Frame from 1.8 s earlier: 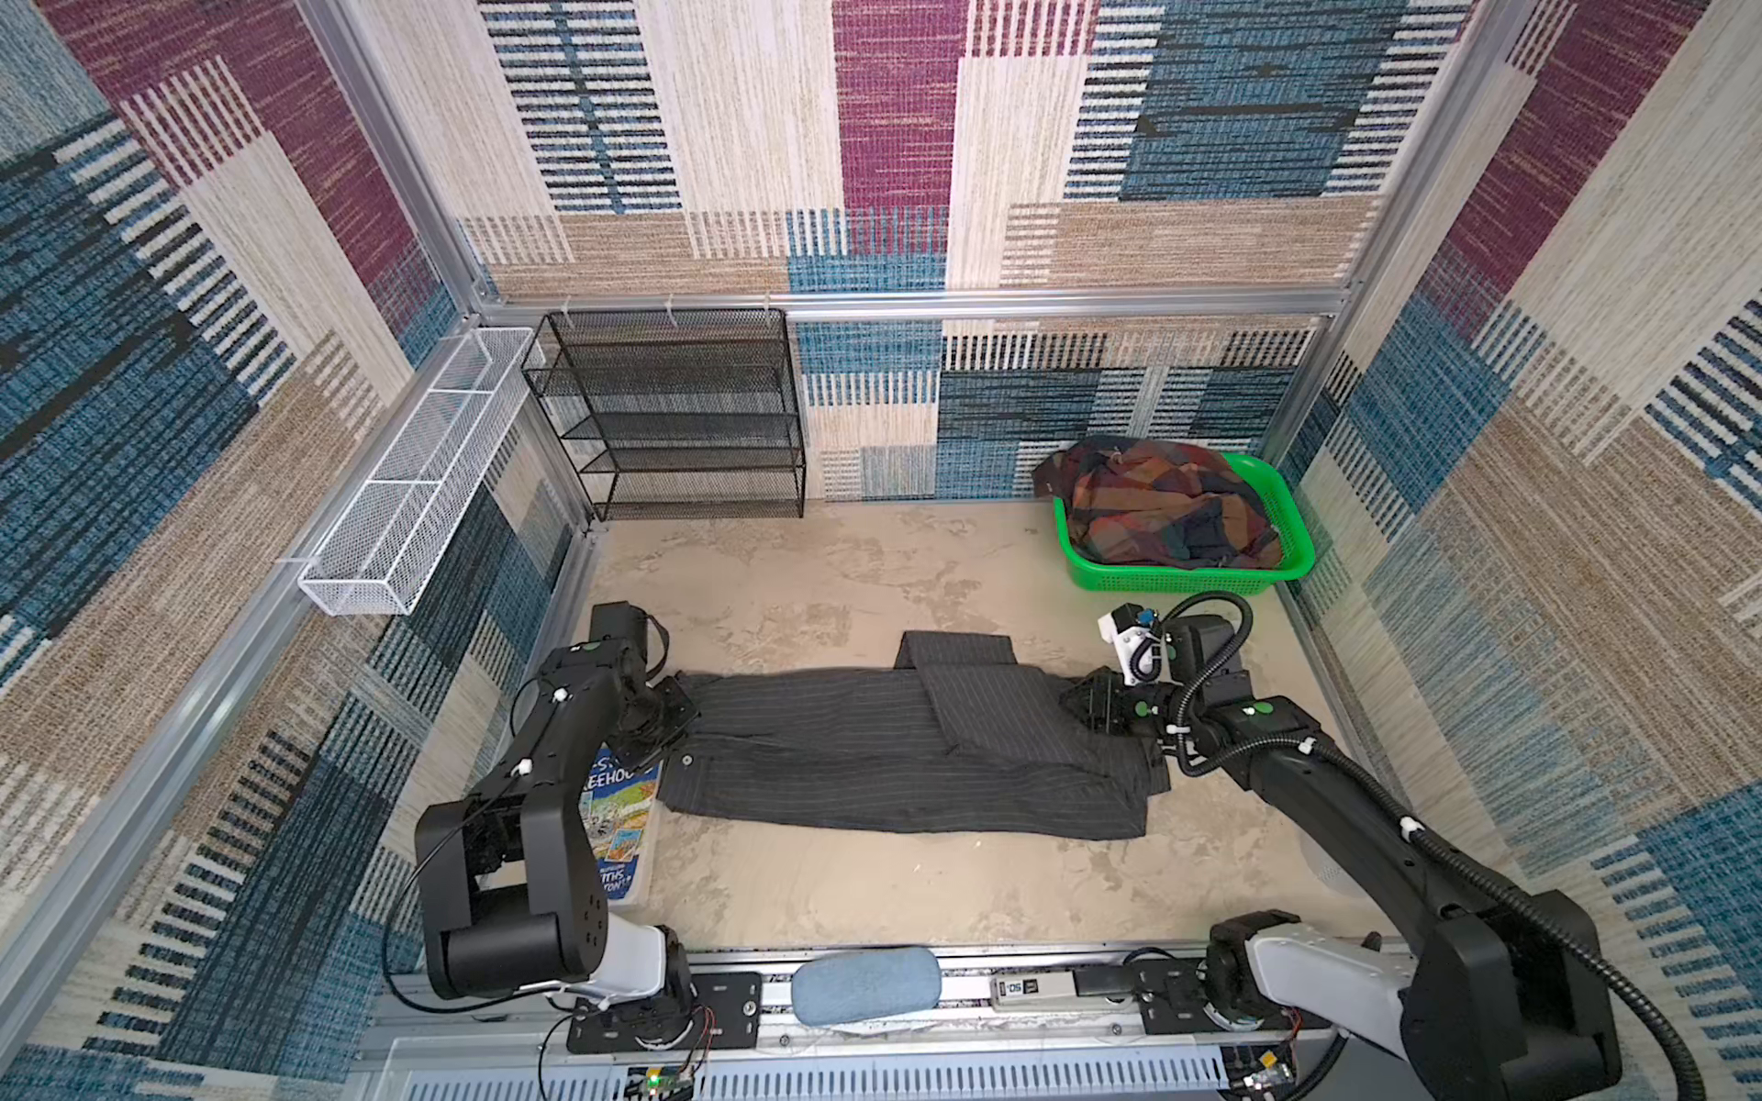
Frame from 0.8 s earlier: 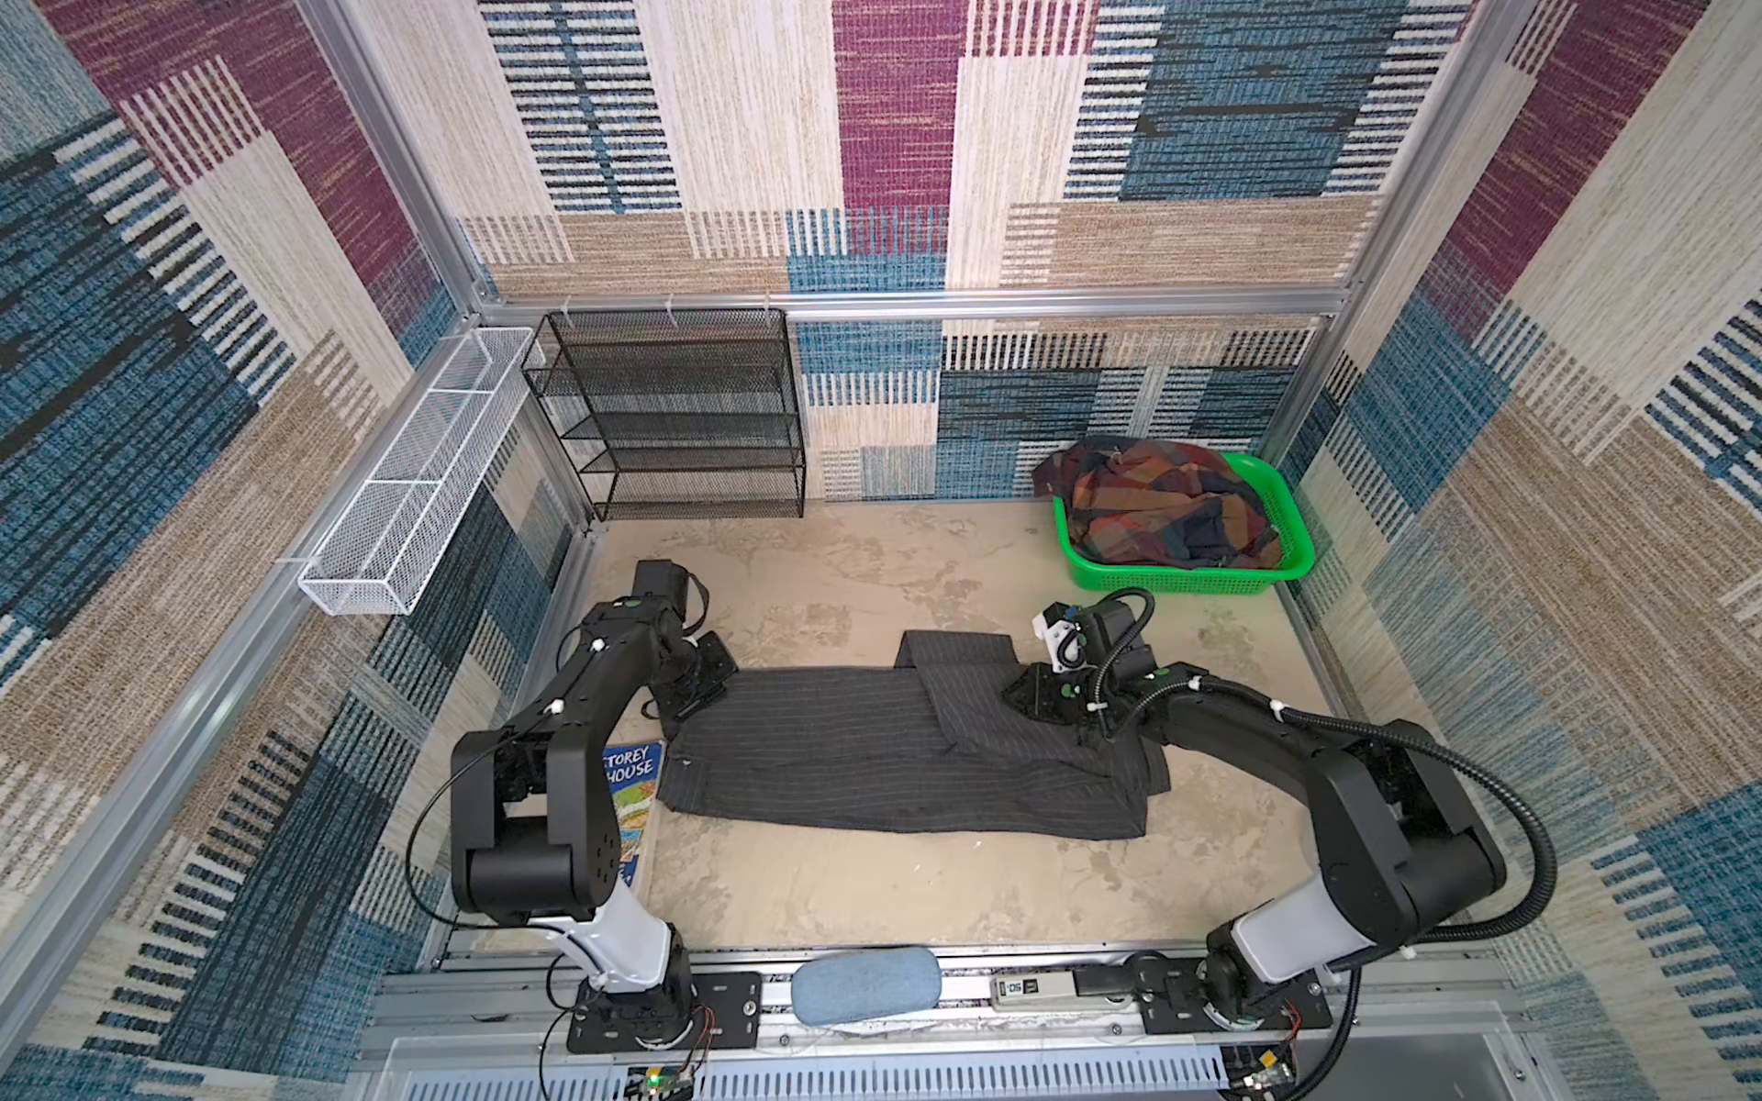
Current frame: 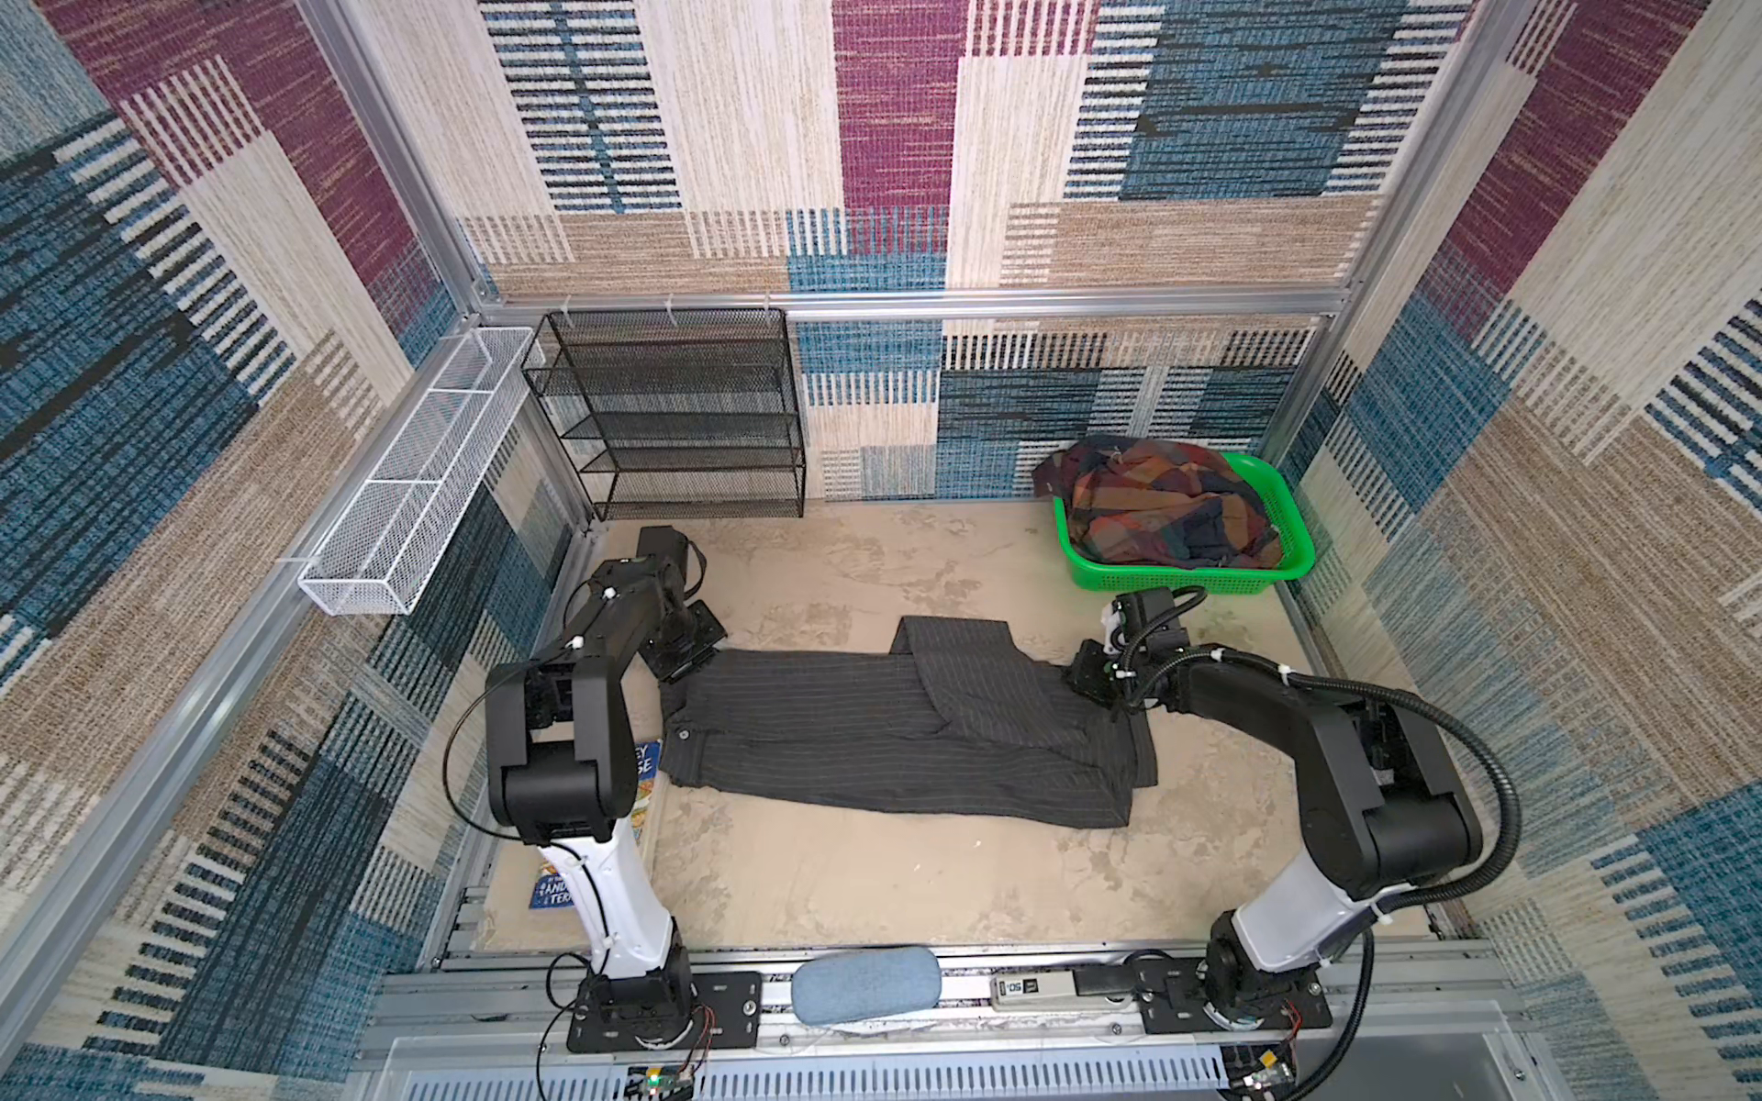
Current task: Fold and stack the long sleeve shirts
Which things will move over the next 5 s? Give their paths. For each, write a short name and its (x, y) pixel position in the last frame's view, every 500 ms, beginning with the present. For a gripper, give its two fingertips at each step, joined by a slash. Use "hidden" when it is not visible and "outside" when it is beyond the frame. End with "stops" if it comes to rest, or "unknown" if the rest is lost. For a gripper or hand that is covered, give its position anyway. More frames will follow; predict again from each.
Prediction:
dark grey pinstriped shirt: (917, 727) (917, 727) (917, 727) (917, 727) (919, 725) (922, 715) (927, 703) stops
left gripper: (702, 661)/(724, 639) (782, 648)/(808, 624) (862, 635)/(892, 610) (897, 634)/(927, 611) (904, 632)/(925, 616) (922, 607)/(937, 595) (939, 587)/(953, 576) (939, 595)/(952, 583) (925, 613)/(937, 597) (931, 608)/(946, 594) (944, 601)/(960, 589)
right gripper: (1065, 672)/(1079, 694) (1029, 680)/(1044, 704) (992, 688)/(1008, 715) (980, 691)/(997, 718) (982, 693)/(998, 720) (987, 698)/(1004, 724) (994, 703)/(1010, 728) (1003, 705)/(1019, 733) (1014, 701)/(1030, 728) stops

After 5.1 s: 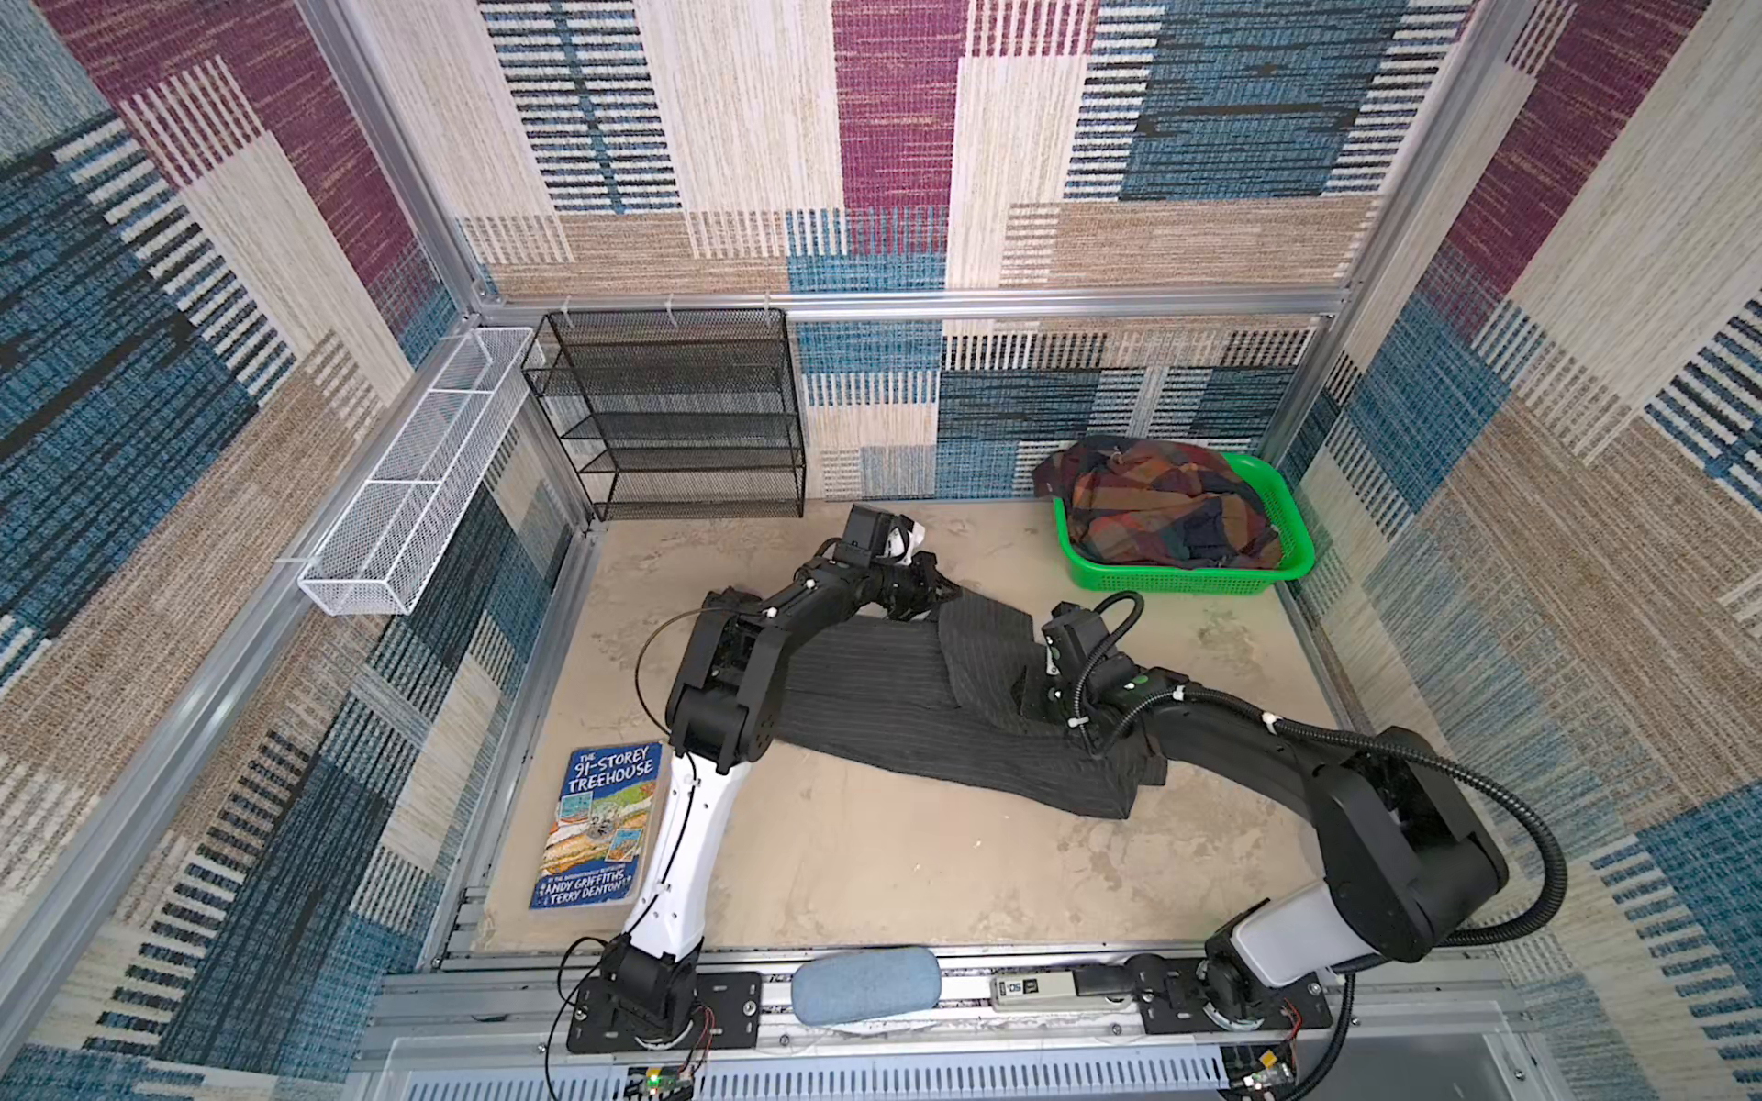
left gripper: (947, 600)/(961, 589) (963, 578)/(977, 564) (955, 622)/(970, 609) (947, 666)/(962, 654) (937, 706)/(954, 695) (923, 661)/(940, 648) (932, 645)/(951, 631) (948, 634)/(965, 622) (964, 609)/(978, 598) (957, 601)/(968, 590) (898, 631)/(909, 615)
right gripper: (1016, 691)/(1030, 718) (1021, 701)/(1035, 729) (1017, 688)/(1031, 716) (1014, 675)/(1028, 703) (1009, 663)/(1022, 691) (1009, 687)/(1022, 715) (1013, 697)/(1027, 725) (1013, 696)/(1027, 724) (1009, 680)/(1022, 706) (1041, 665)/(1055, 692) (1044, 647)/(1058, 674)

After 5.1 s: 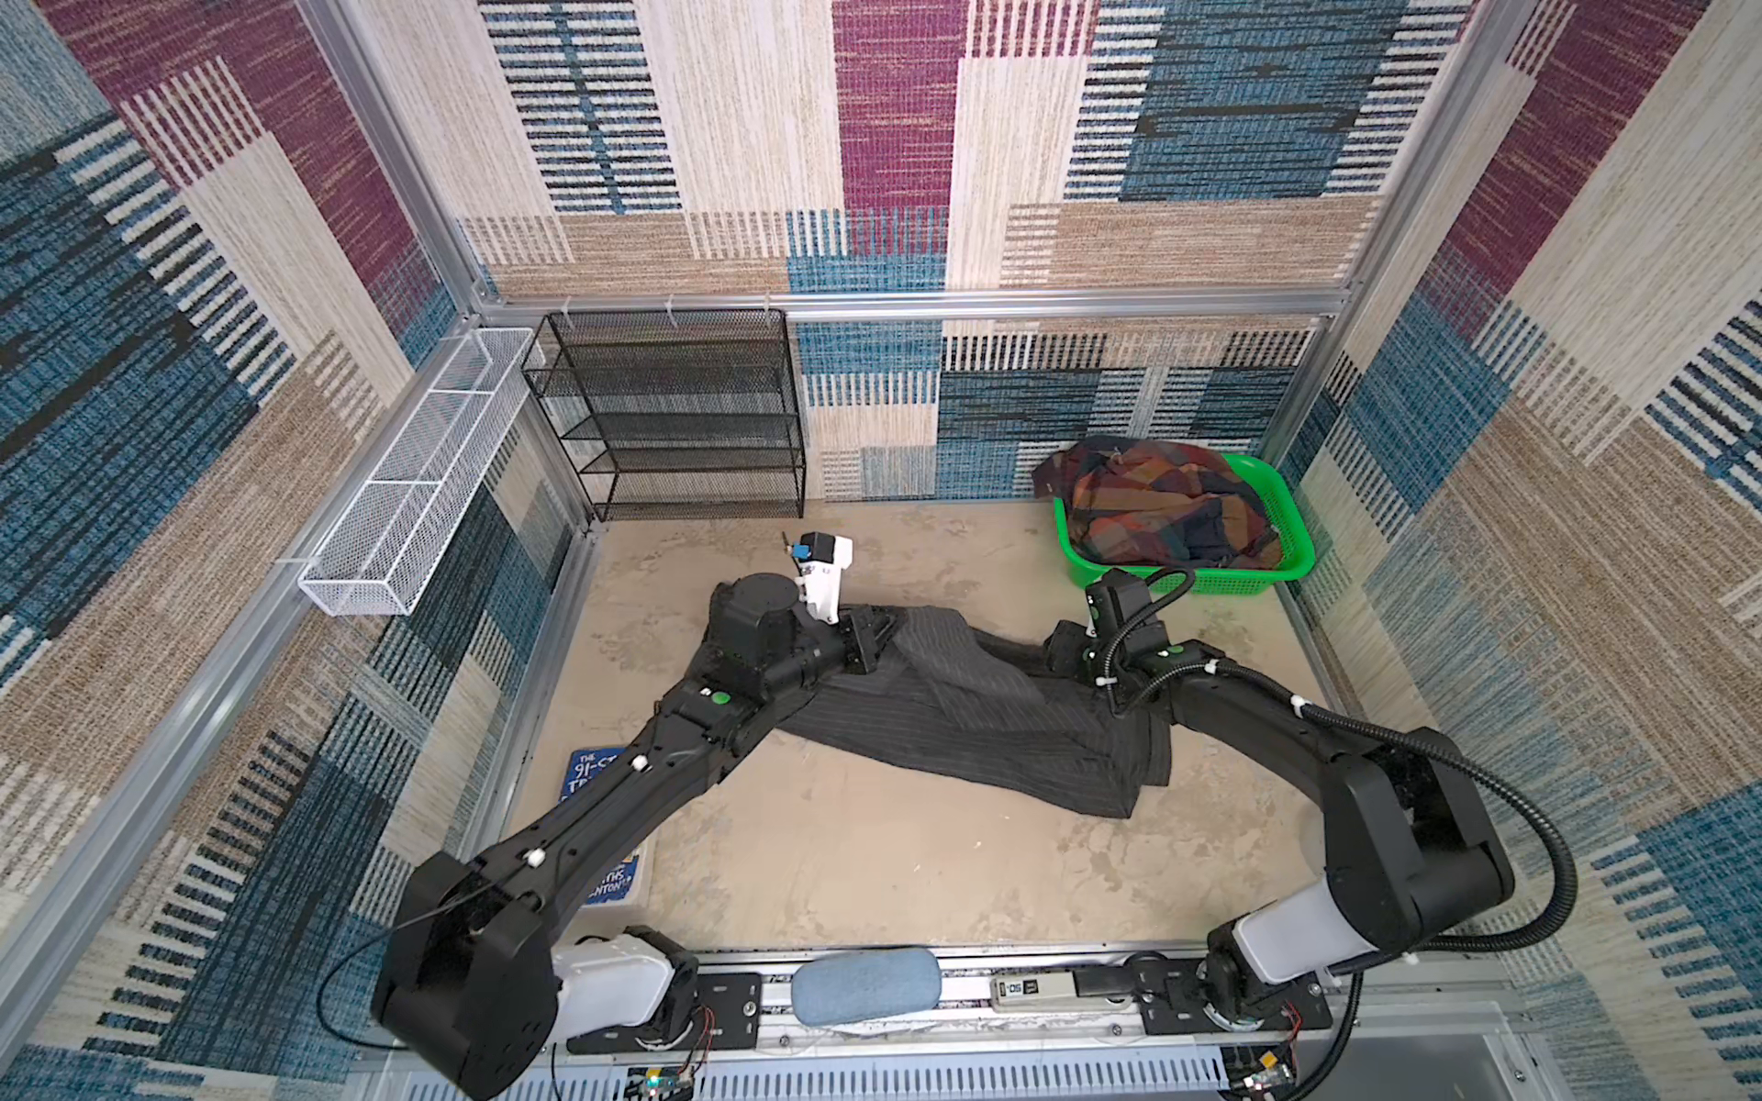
left gripper: (889, 636)/(900, 619) (839, 648)/(847, 626) (870, 619)/(870, 597) (878, 633)/(878, 611) (873, 677)/(873, 655) (788, 667)/(800, 635) (756, 653)/(776, 623) (764, 652)/(784, 623) (771, 634)/(791, 608) (776, 613)/(790, 595) (781, 618)/(794, 599)
right gripper: (1043, 644)/(1057, 672) (1044, 647)/(1058, 674) (1054, 644)/(1068, 672) (1038, 647)/(1054, 674) (999, 647)/(1013, 672) (944, 651)/(960, 678) (917, 661)/(934, 688) (919, 673)/(935, 700) (924, 680)/(940, 708) (926, 675)/(942, 703) (930, 649)/(947, 677)

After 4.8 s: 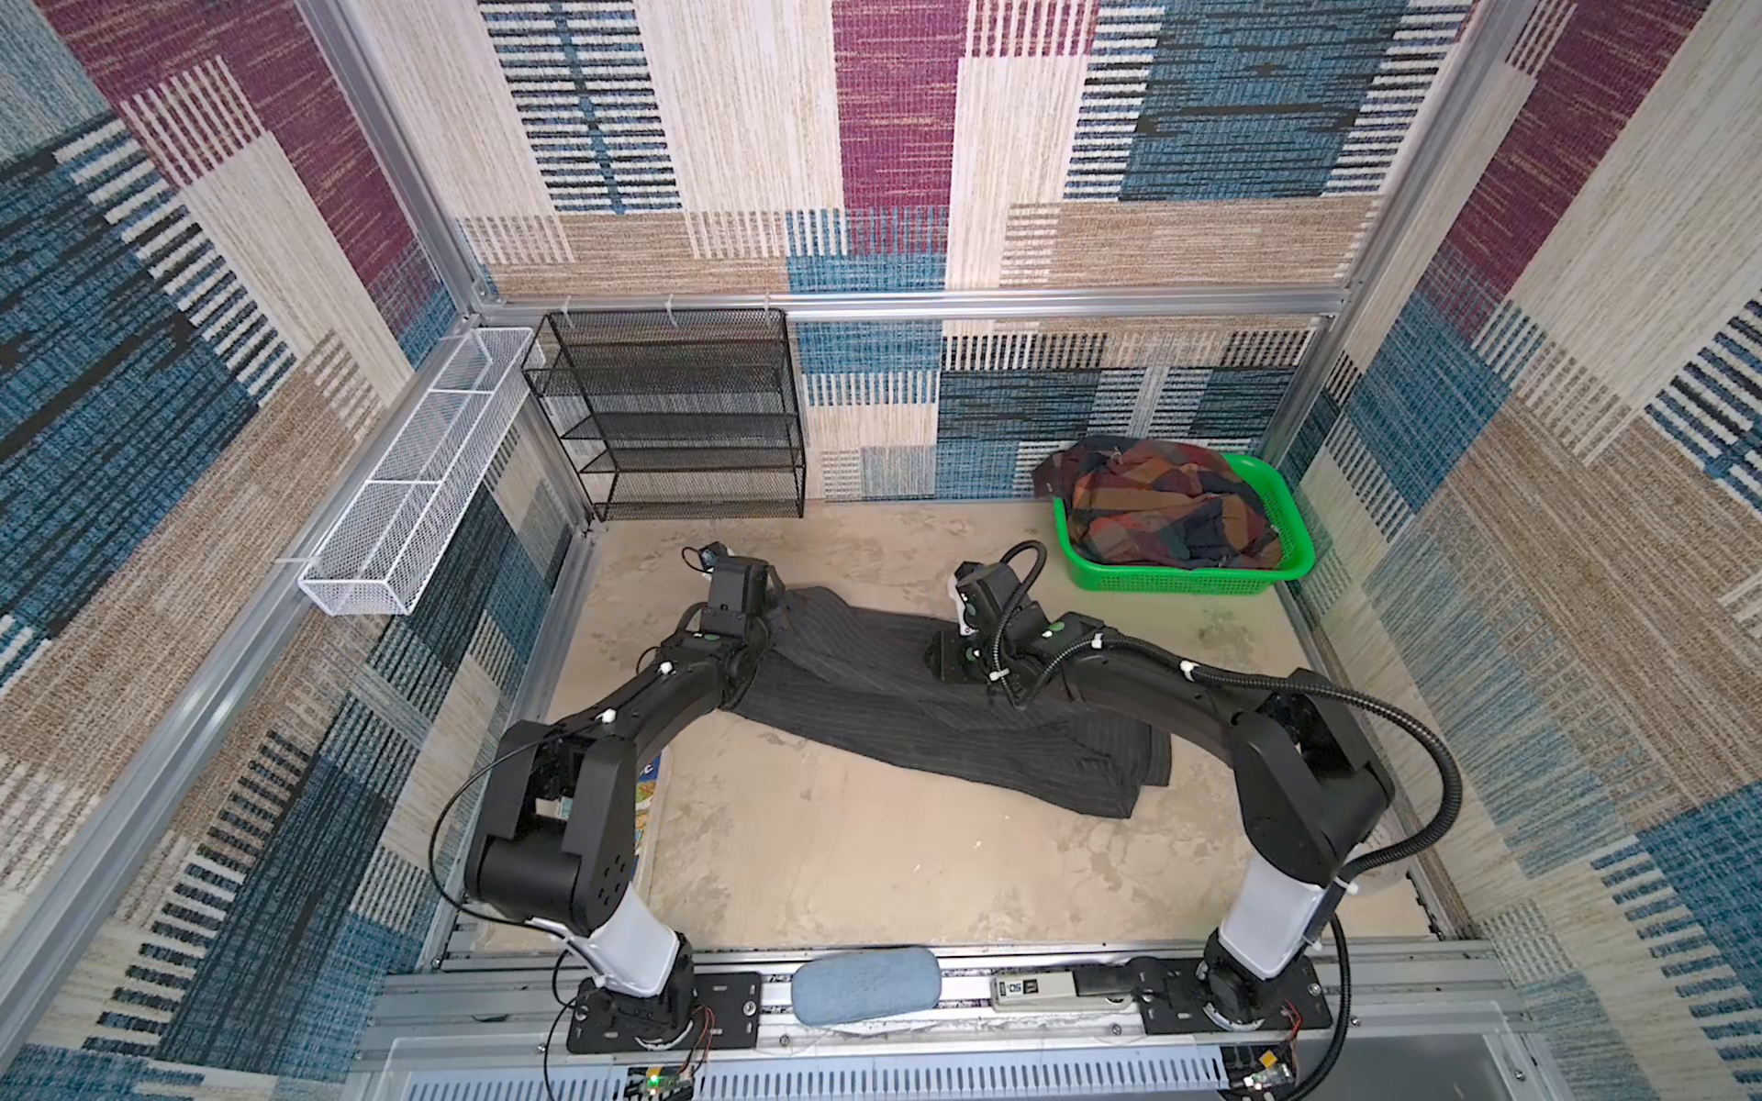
left gripper: (768, 611)/(782, 595) (801, 628)/(812, 606) (757, 625)/(776, 603) (749, 677)/(760, 636) (760, 666)/(752, 628) (752, 614)/(752, 567) (746, 619)/(754, 589) (762, 602)/(771, 577) (769, 605)/(777, 582) (762, 616)/(768, 592) (760, 589)/(764, 566)
right gripper: (928, 652)/(944, 680) (933, 644)/(950, 672) (892, 663)/(908, 691) (898, 669)/(914, 696) (903, 672)/(920, 699) (906, 683)/(925, 710) (917, 685)/(936, 710) (929, 677)/(946, 702) (945, 672)/(961, 697) (981, 662)/(998, 689) (1010, 651)/(1027, 678)

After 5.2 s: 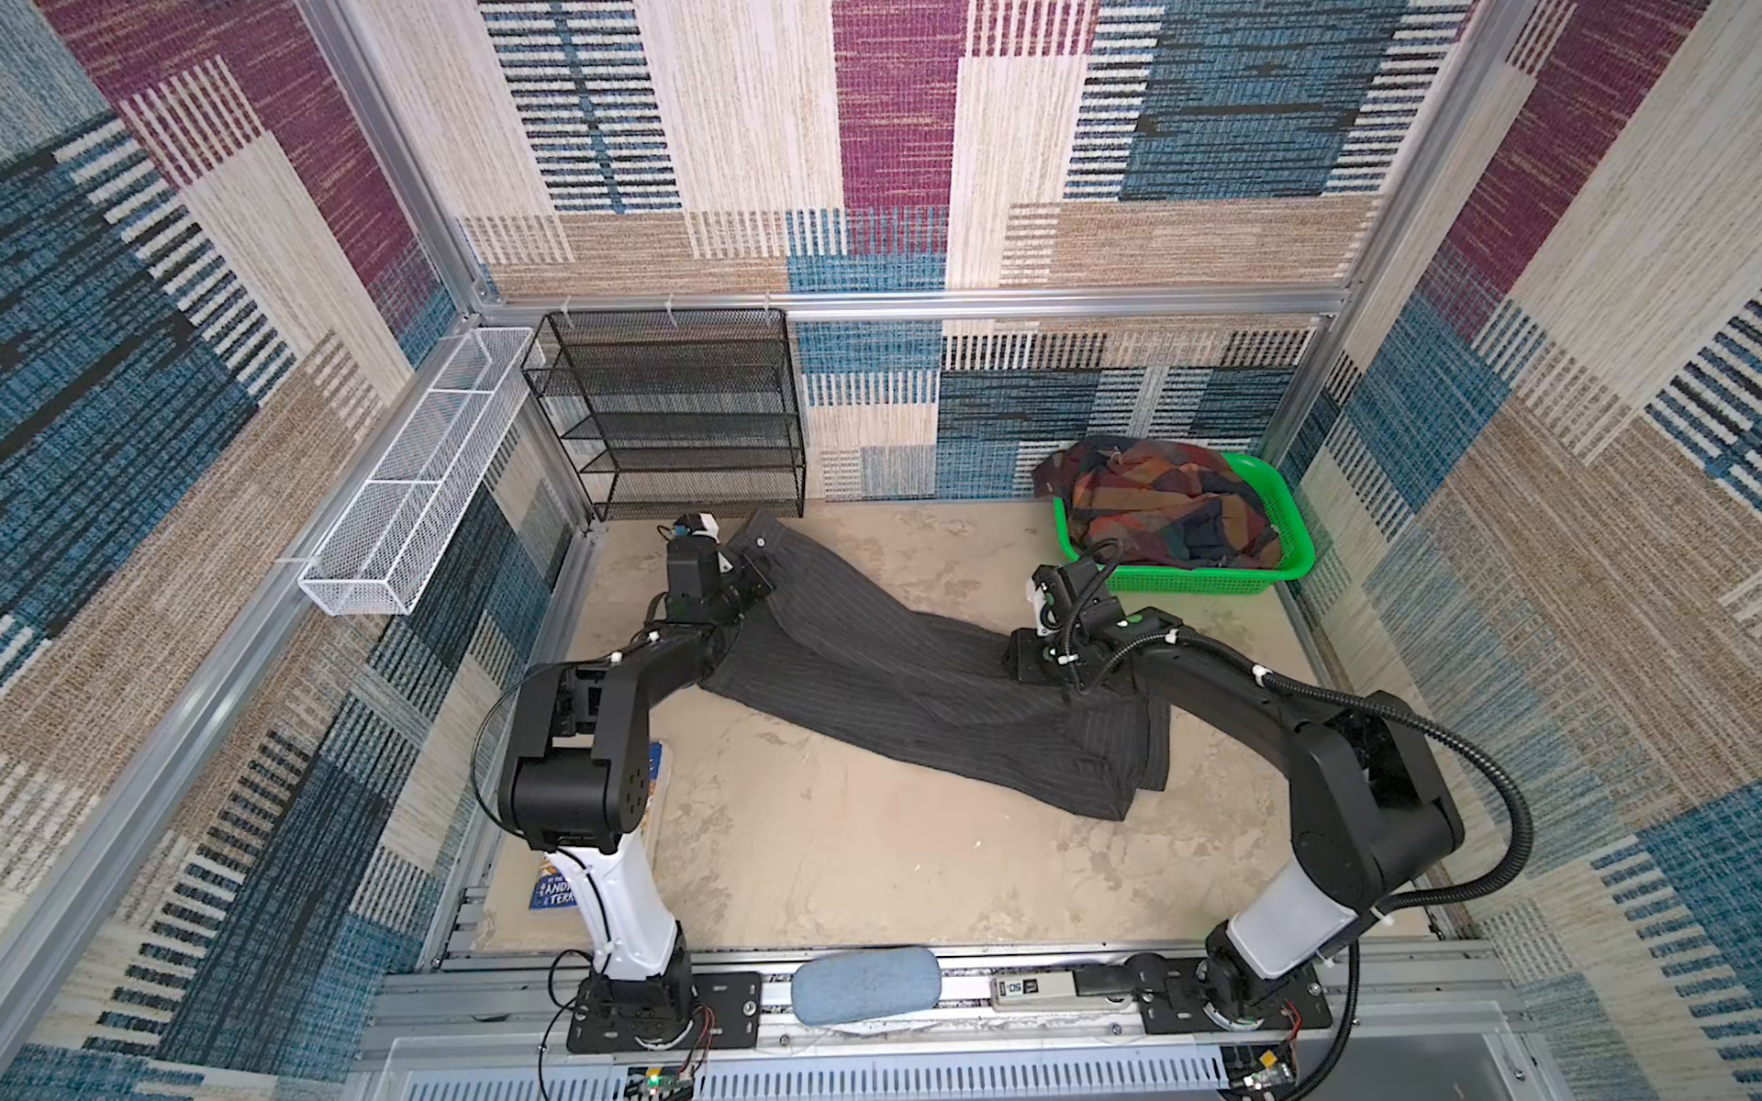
left gripper: (763, 575)/(765, 550) (766, 562)/(769, 537) (760, 564)/(763, 539) (757, 576)/(762, 551) (755, 587)/(758, 562) (758, 606)/(766, 582) (763, 626)/(777, 603) (768, 647)/(787, 625) (757, 702)/(774, 671) (763, 693)/(780, 664) (768, 708)/(786, 680)
right gripper: (1005, 655)/(1021, 683) (987, 671)/(1004, 698) (962, 690)/(980, 715) (946, 709)/(966, 734) (958, 711)/(977, 735) (972, 711)/(991, 736) (986, 712)/(1005, 737) (999, 713)/(1019, 738) (995, 651)/(1016, 671) (976, 612)/(996, 634) (952, 647)/(971, 667)

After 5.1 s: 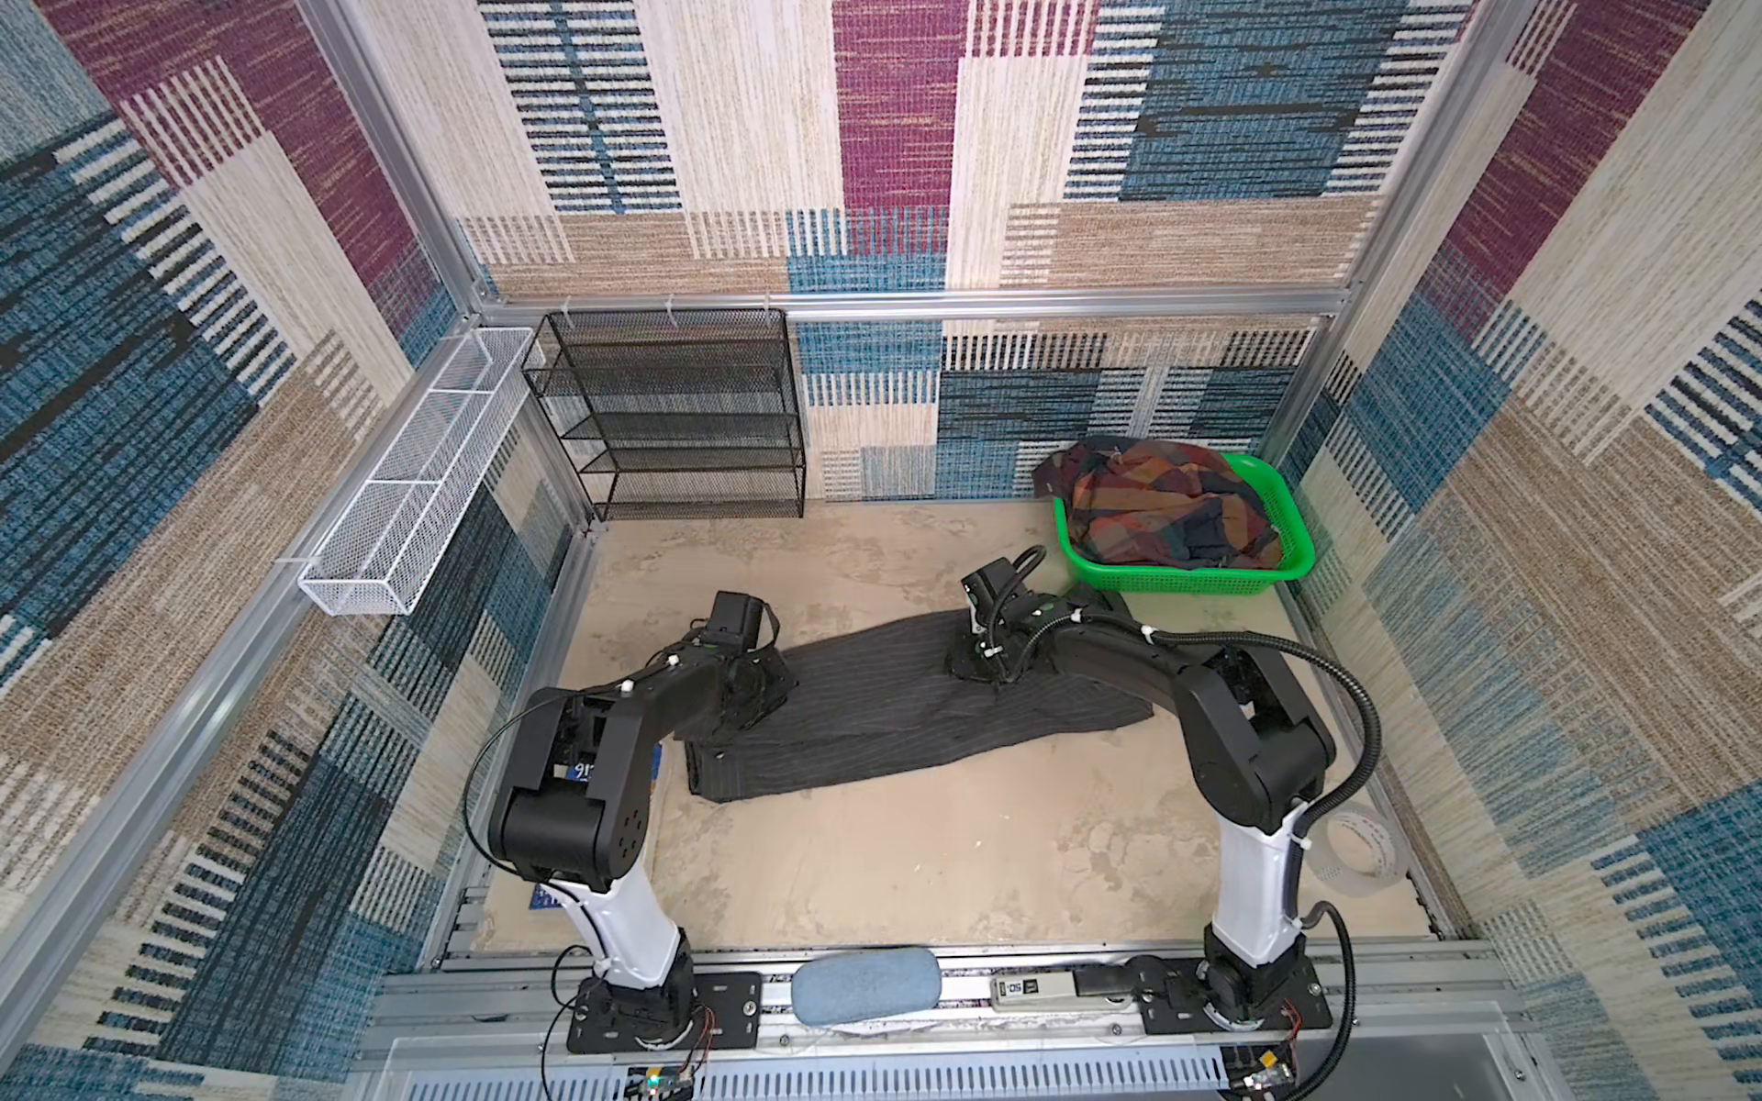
dark grey pinstriped shirt: (920, 694) (859, 699) (862, 673) (869, 665) (895, 661) (915, 670) (914, 672) (914, 672) (914, 672) (917, 672) (927, 686)
left gripper: (768, 713)/(787, 685) (741, 787)/(763, 762) (758, 768)/(780, 745) (763, 751)/(785, 730) (795, 778)/(814, 752) (822, 783)/(838, 757) (816, 763)/(832, 738) (800, 787)/(814, 762) (815, 811)/(826, 789) (801, 826)/(810, 801) (823, 850)/(834, 825)
right gripper: (947, 658)/(966, 677) (881, 650)/(900, 672) (896, 640)/(918, 659) (932, 667)/(954, 686) (926, 635)/(948, 655) (928, 641)/(948, 662) (910, 714)/(931, 739) (909, 803)/(933, 833) (899, 820)/(926, 850) (914, 820)/(939, 851) (943, 818)/(968, 848)

